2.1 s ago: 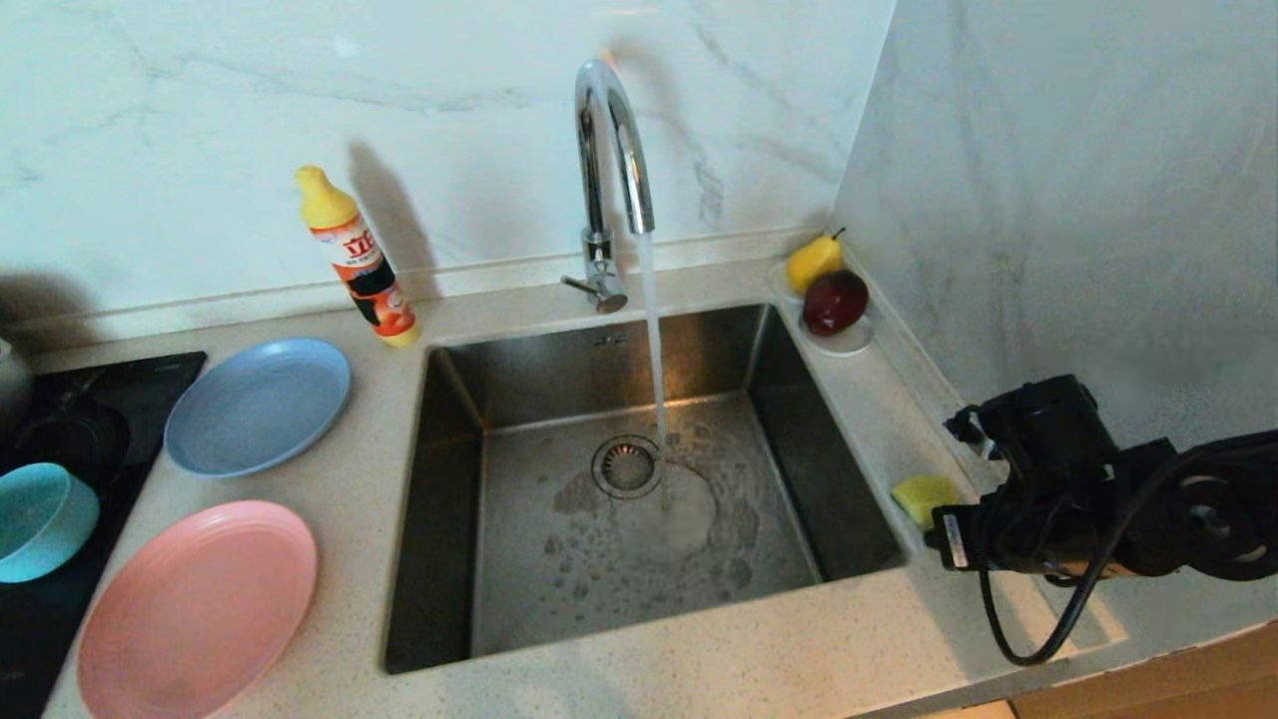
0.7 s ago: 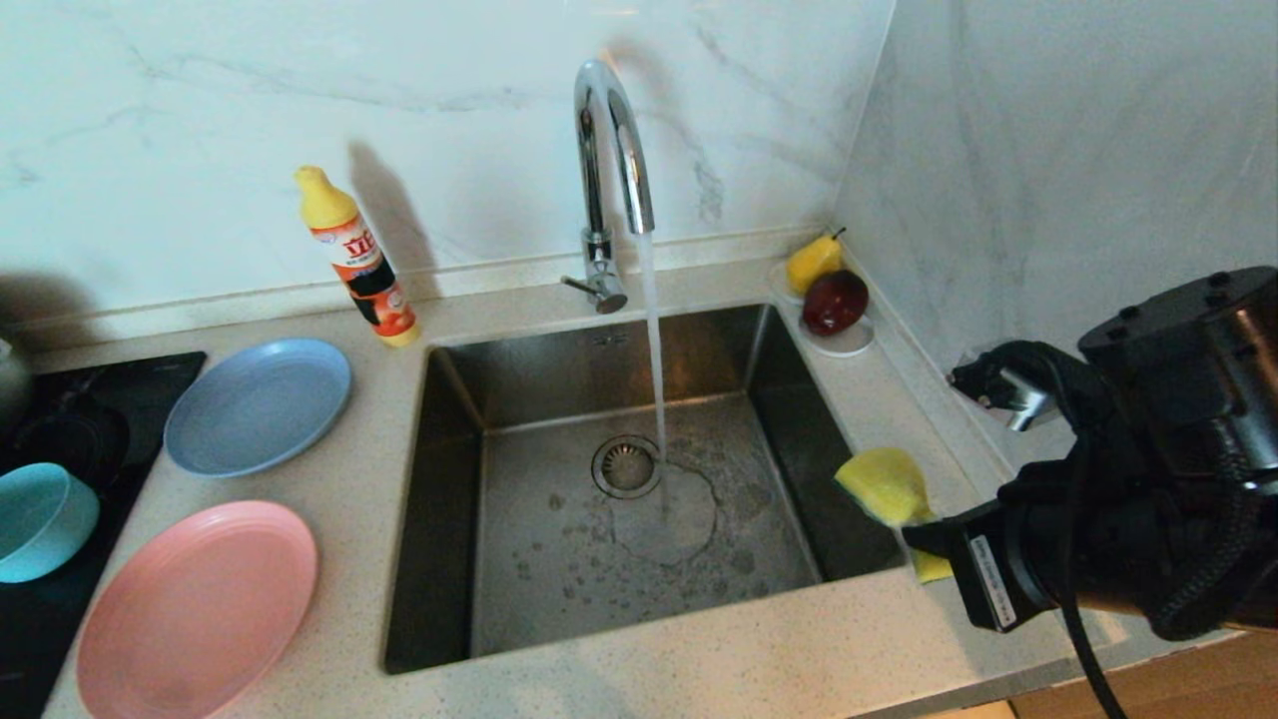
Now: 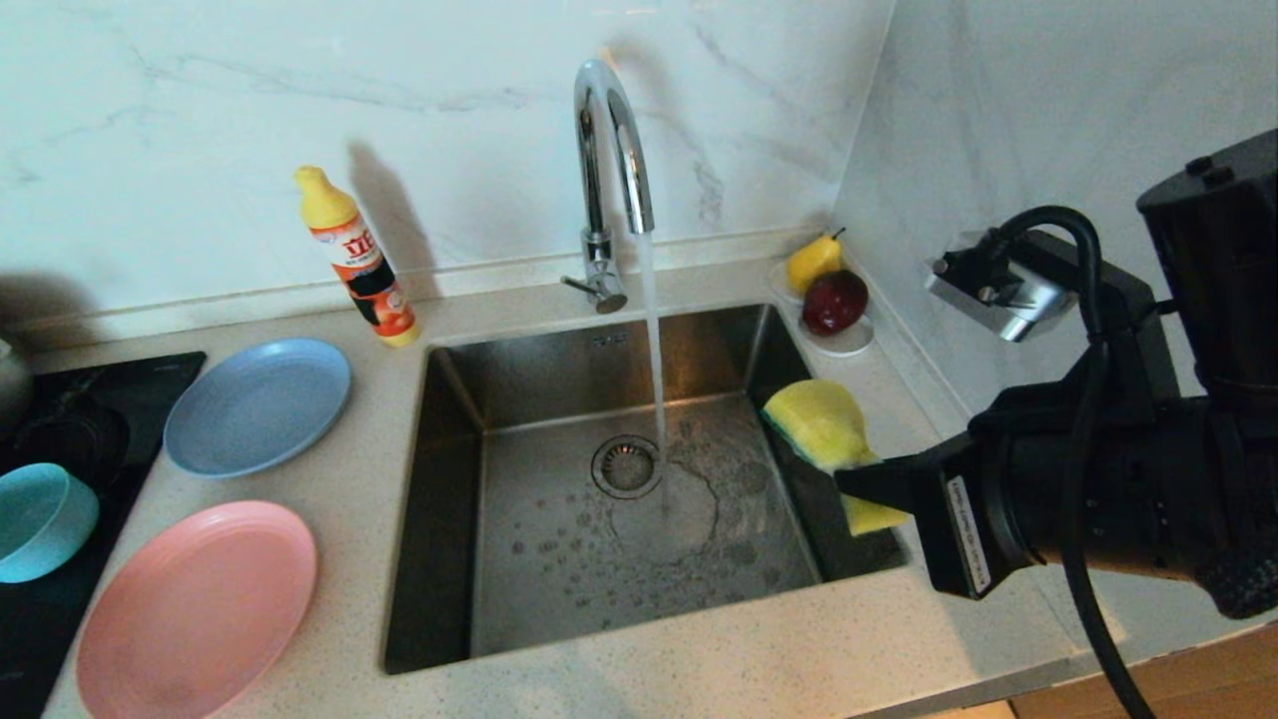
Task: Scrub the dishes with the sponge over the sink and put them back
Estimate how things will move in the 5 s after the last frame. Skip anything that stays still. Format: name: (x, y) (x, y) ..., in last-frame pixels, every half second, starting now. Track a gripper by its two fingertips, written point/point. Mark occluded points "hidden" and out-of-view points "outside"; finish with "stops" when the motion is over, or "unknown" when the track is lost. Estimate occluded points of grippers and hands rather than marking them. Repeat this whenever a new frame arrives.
yellow and green sponge: (835, 453) (763, 447) (739, 459) (748, 474) (762, 459) (768, 453) (777, 458) (781, 462) (782, 467) (790, 473) (791, 473)
robot's right gripper: (837, 487)/(839, 486) (760, 470)/(762, 470) (735, 495)/(738, 494) (746, 500)/(748, 499) (768, 488)/(770, 487) (777, 489)/(779, 488) (780, 491)/(782, 491) (784, 496)/(787, 496) (786, 497)/(788, 496) (796, 503)/(797, 503) (797, 502)/(799, 502)

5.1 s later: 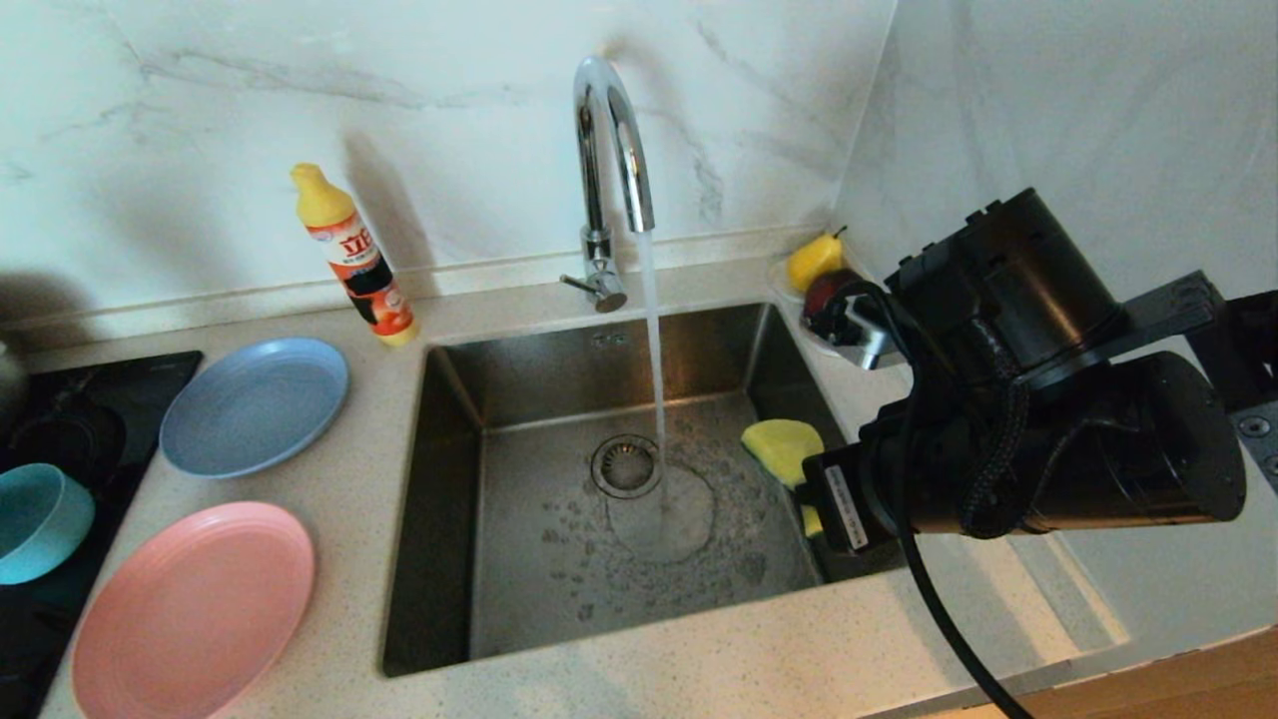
yellow and green sponge: (791, 473) (794, 470) (792, 471) (790, 473) (787, 475) (791, 472) (790, 465) (790, 459) (797, 455) (809, 441) (803, 437)
teal bowl: (34, 521) (37, 513) (38, 511) (38, 511) (38, 511) (27, 521) (12, 529) (0, 522) (11, 448) (119, 348) (320, 370)
robot's left gripper: outside outside outside outside outside outside outside outside outside (71, 389)/(73, 387) (273, 403)/(275, 402)
robot's right gripper: (797, 501)/(799, 500) (800, 499)/(802, 499) (797, 500)/(799, 500) (794, 505)/(796, 504) (794, 505)/(796, 504) (797, 500)/(799, 500) (793, 491)/(795, 490) (793, 486)/(795, 485) (801, 483)/(803, 483) (815, 466)/(817, 466) (805, 468)/(807, 467)

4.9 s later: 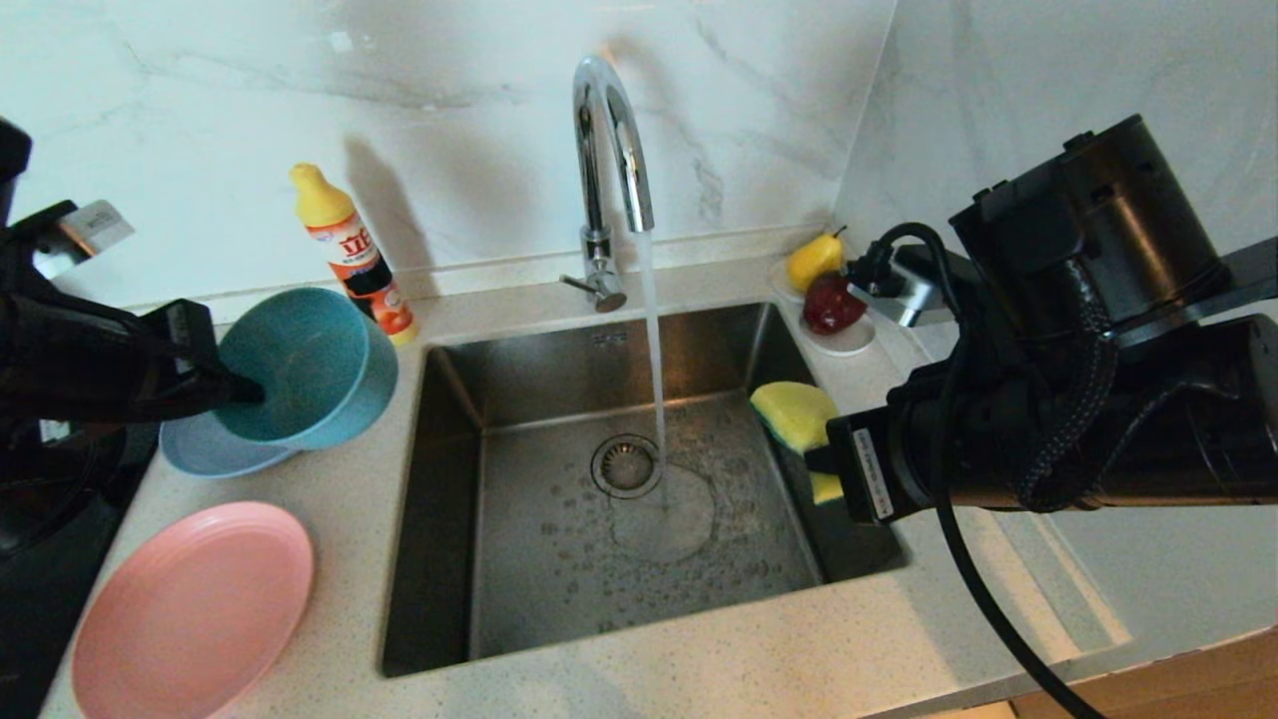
teal bowl: (306, 367) (413, 390) (521, 412) (600, 430) (620, 435) (635, 430) (641, 415) (645, 401) (645, 401) (634, 393) (599, 368)
robot's left gripper: (249, 397)/(251, 396) (416, 406)/(418, 406) (513, 440)/(515, 440) (551, 441)/(553, 441) (574, 442)/(576, 442) (586, 436)/(587, 436) (593, 425)/(595, 425) (596, 406)/(597, 406) (595, 408)/(597, 408) (593, 416)/(595, 416) (581, 430)/(582, 430)

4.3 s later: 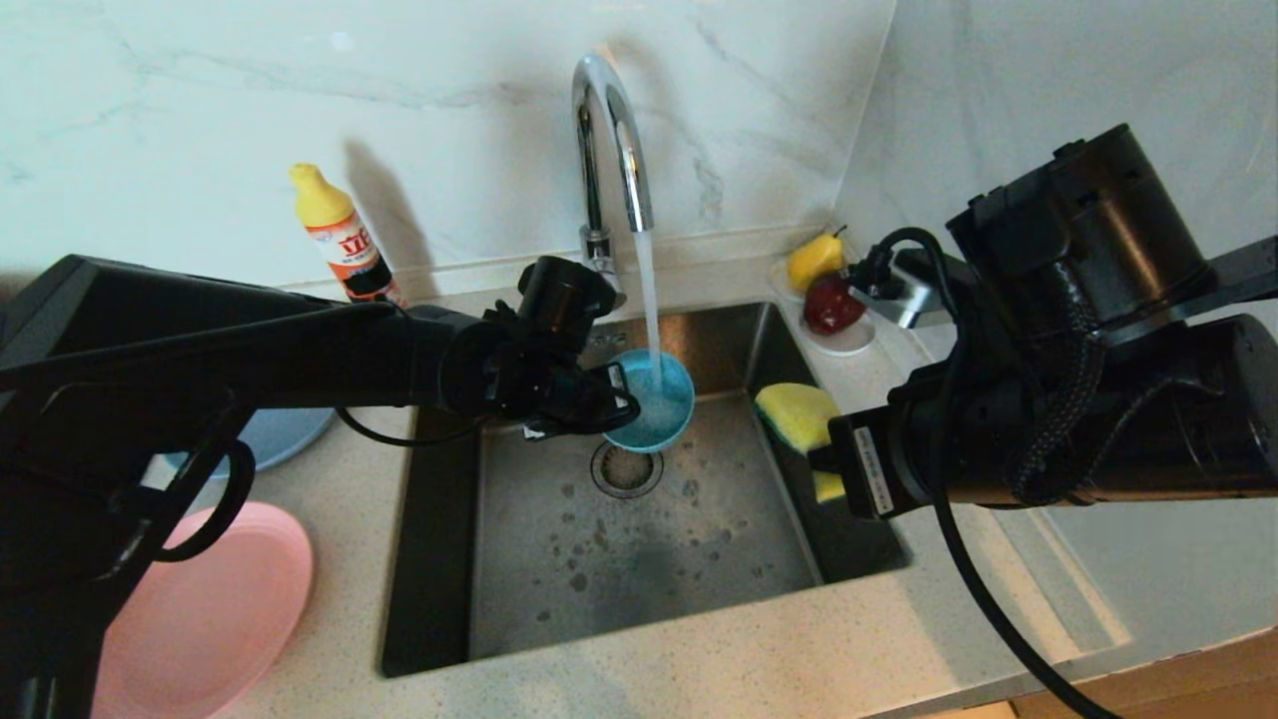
yellow and green sponge: (807, 437) (816, 434) (825, 431) (831, 431) (832, 436) (830, 439) (829, 440) (841, 427) (832, 424) (774, 462) (705, 476)
teal bowl: (645, 401) (611, 377) (576, 352) (538, 301) (492, 198) (447, 127) (416, 93) (457, 227) (476, 377) (549, 411) (605, 413)
robot's left gripper: (595, 411)/(596, 410) (591, 422)/(592, 421) (539, 414)/(540, 414) (477, 311)/(479, 310) (432, 197)/(434, 197) (380, 108)/(382, 108) (343, 73)/(346, 73) (403, 229)/(405, 229) (417, 361)/(420, 362) (489, 386)/(491, 386) (553, 397)/(555, 398)
robot's right gripper: (808, 467)/(810, 466) (813, 466)/(815, 466) (825, 461)/(826, 460) (833, 457)/(835, 457) (835, 465)/(838, 464) (832, 468)/(835, 467) (831, 470)/(833, 470) (843, 454)/(845, 453) (833, 449)/(835, 448) (768, 506)/(770, 505) (684, 517)/(686, 516)

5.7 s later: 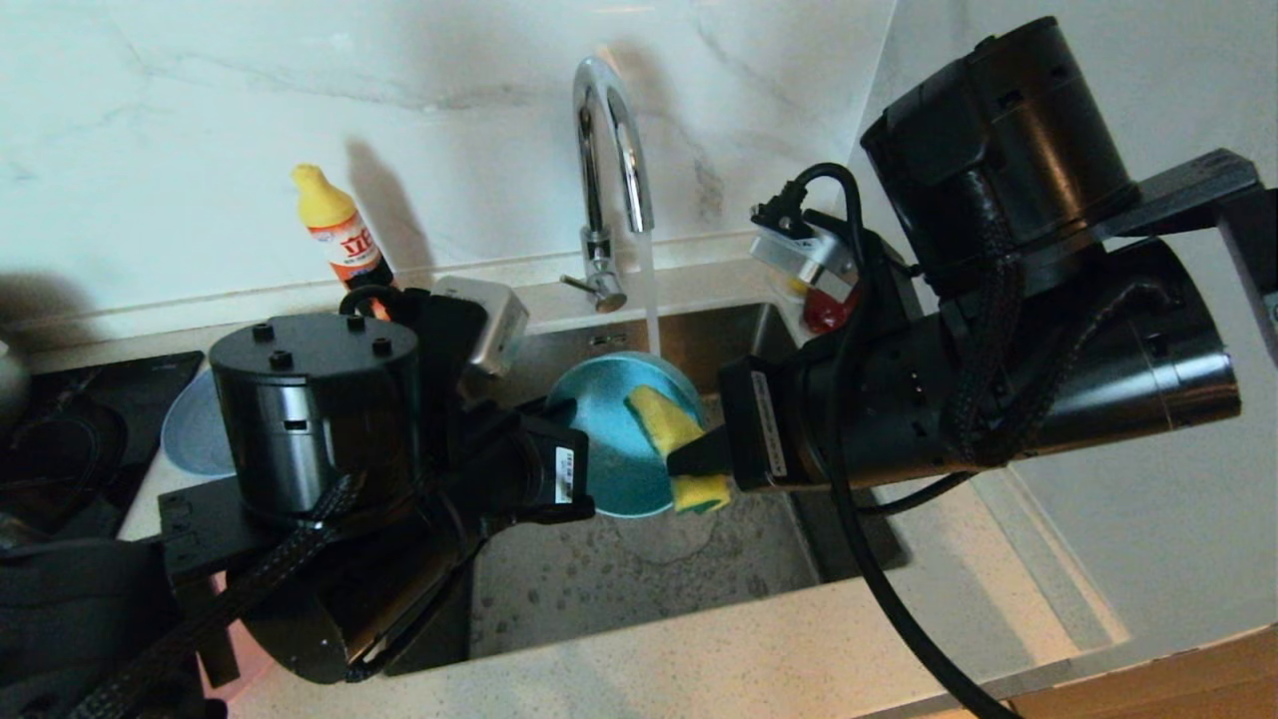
yellow and green sponge: (677, 447) (669, 429) (672, 426) (686, 427) (665, 459) (637, 478) (667, 456) (684, 444) (668, 457) (652, 470) (633, 487)
teal bowl: (625, 433) (631, 446) (636, 452) (637, 441) (635, 417) (637, 404) (636, 406) (634, 408) (632, 410) stops
robot's left gripper: (561, 402)/(563, 402) (567, 414)/(569, 415) (573, 424)/(575, 424) (572, 409)/(574, 409) (573, 387)/(575, 388) (572, 373)/(574, 373) (571, 376)/(573, 376) (568, 384)/(570, 384) stops
robot's right gripper: (661, 478)/(664, 478) (649, 448)/(651, 449) (647, 430)/(650, 430) (699, 442)/(701, 443) (651, 485)/(653, 485) (615, 511)/(618, 511) (658, 493)/(660, 493) (688, 447)/(690, 447) (670, 416)/(672, 417) (639, 480)/(642, 480) (607, 528)/(610, 528)

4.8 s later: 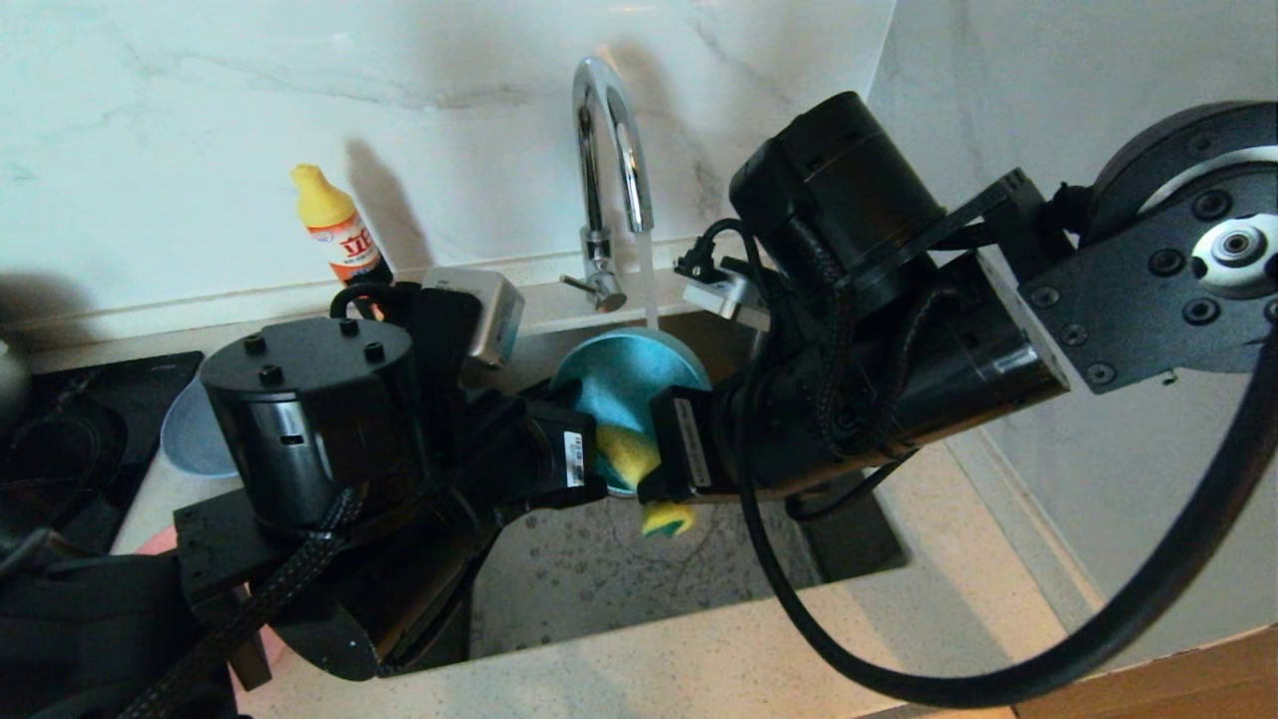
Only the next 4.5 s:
yellow and green sponge: (643, 477) (619, 502) (625, 503) (672, 434) (692, 393) (711, 353) (730, 360) (750, 378) (769, 395) (773, 405)
teal bowl: (629, 413) (620, 421) (615, 415) (613, 414) (610, 420) (608, 428) (609, 440) (611, 452) (613, 465) (613, 449)
robot's left gripper: (564, 383)/(566, 383) (556, 393)/(558, 394) (548, 387)/(551, 387) (547, 387)/(549, 387) (545, 405)/(548, 406) (546, 406)/(548, 406) (519, 427)/(521, 427) (529, 481)/(531, 481) (559, 473)/(560, 472) (560, 461)/(562, 460)
robot's right gripper: (632, 507)/(634, 507) (588, 538)/(591, 537) (611, 539)/(614, 539) (672, 460)/(674, 461) (679, 397)/(682, 397) (708, 367)/(710, 367) (740, 382)/(742, 382) (754, 406)/(755, 406) (759, 420)/(761, 421) (763, 427)/(765, 428)

